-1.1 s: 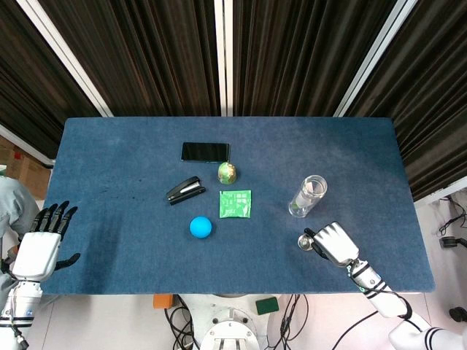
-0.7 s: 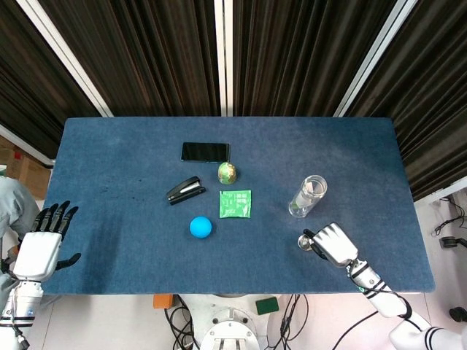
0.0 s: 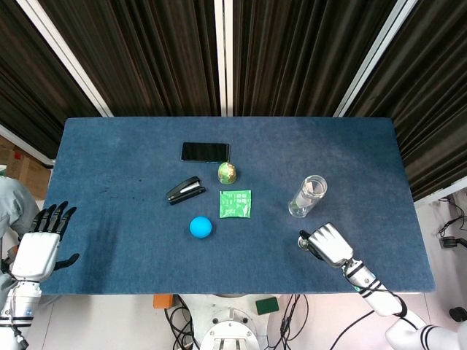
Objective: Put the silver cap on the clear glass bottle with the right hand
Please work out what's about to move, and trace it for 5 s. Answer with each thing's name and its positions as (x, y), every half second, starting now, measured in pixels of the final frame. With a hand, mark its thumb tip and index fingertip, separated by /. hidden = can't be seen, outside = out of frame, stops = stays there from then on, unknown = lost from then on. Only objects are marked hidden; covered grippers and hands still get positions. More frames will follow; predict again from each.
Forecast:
silver cap: (305, 242) (305, 242) (306, 241) (313, 233) (316, 211) (308, 191) (314, 183) stops
right robot hand: (307, 246)/(301, 234) (307, 246)/(301, 234) (308, 244)/(302, 233) (315, 235)/(311, 225) (318, 214)/(315, 203) (309, 193)/(306, 180) (316, 185)/(313, 170) (317, 184)/(315, 170) (318, 185)/(314, 171) (318, 188)/(311, 169) (319, 187)/(307, 160)

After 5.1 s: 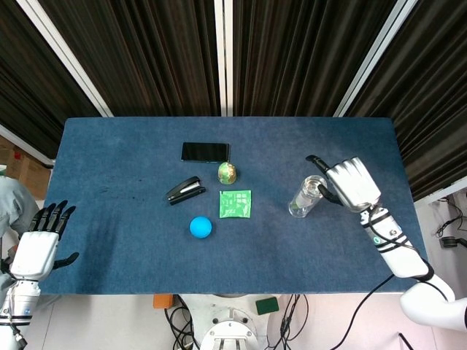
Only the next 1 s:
right robot hand: (320, 187)/(306, 158) (368, 220)/(367, 185) (406, 246)/(416, 206)

